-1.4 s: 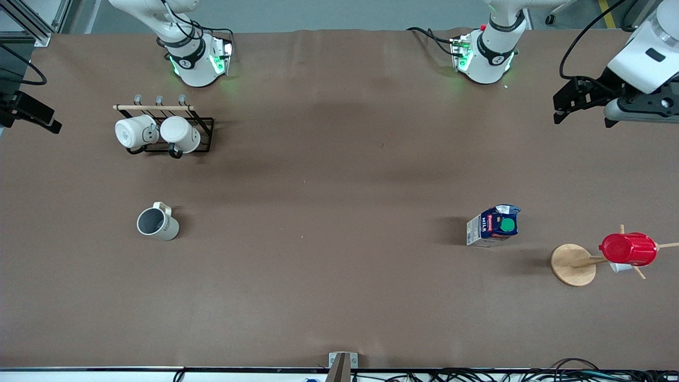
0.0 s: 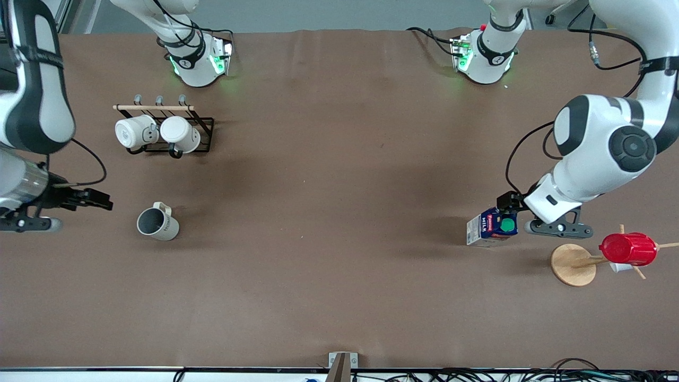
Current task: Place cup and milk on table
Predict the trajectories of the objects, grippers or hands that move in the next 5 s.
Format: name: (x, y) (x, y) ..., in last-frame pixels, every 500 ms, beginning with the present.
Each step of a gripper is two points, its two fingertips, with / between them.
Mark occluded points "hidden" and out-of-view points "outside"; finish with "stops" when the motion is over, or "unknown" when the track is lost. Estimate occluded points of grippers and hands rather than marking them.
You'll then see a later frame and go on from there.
grey mug: (157, 222) (157, 222) (157, 222) (159, 222) (159, 219) (236, 215) (283, 210) (319, 206) stops
blue milk carton: (492, 226) (492, 226) (494, 228) (499, 233) (502, 230) (486, 228) (447, 220) (409, 212) (377, 204) (355, 199) (355, 199)
robot's left gripper: (502, 212)/(537, 216) (494, 218)/(525, 222) (499, 221)/(513, 223) (504, 228)/(517, 230) (507, 226)/(520, 227) (491, 222)/(504, 224) (456, 213)/(469, 214) (409, 206)/(422, 205) (370, 202)/(381, 200) (352, 197)/(363, 195) (348, 198)/(363, 195)
robot's right gripper: (76, 207)/(109, 206) (120, 220)/(149, 219) (131, 223)/(156, 222) (143, 224)/(149, 224) (144, 221)/(145, 221) (223, 216)/(225, 216) (290, 210)/(291, 210) (307, 204)/(311, 205) (296, 207)/(313, 209) (207, 203)/(240, 214) (90, 180)/(128, 192)

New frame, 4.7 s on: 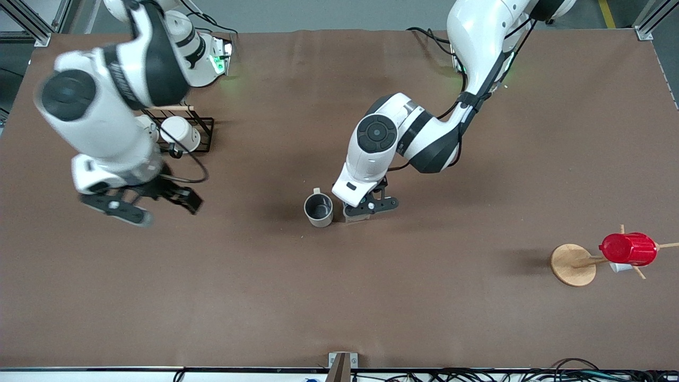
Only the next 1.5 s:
robot's left gripper: (351, 197)/(362, 195) (346, 203)/(370, 198) (447, 203)/(487, 195) (538, 159)/(584, 155)
robot's right gripper: (160, 197)/(195, 210) (48, 165)/(88, 176) outside/(34, 150) outside/(40, 145)

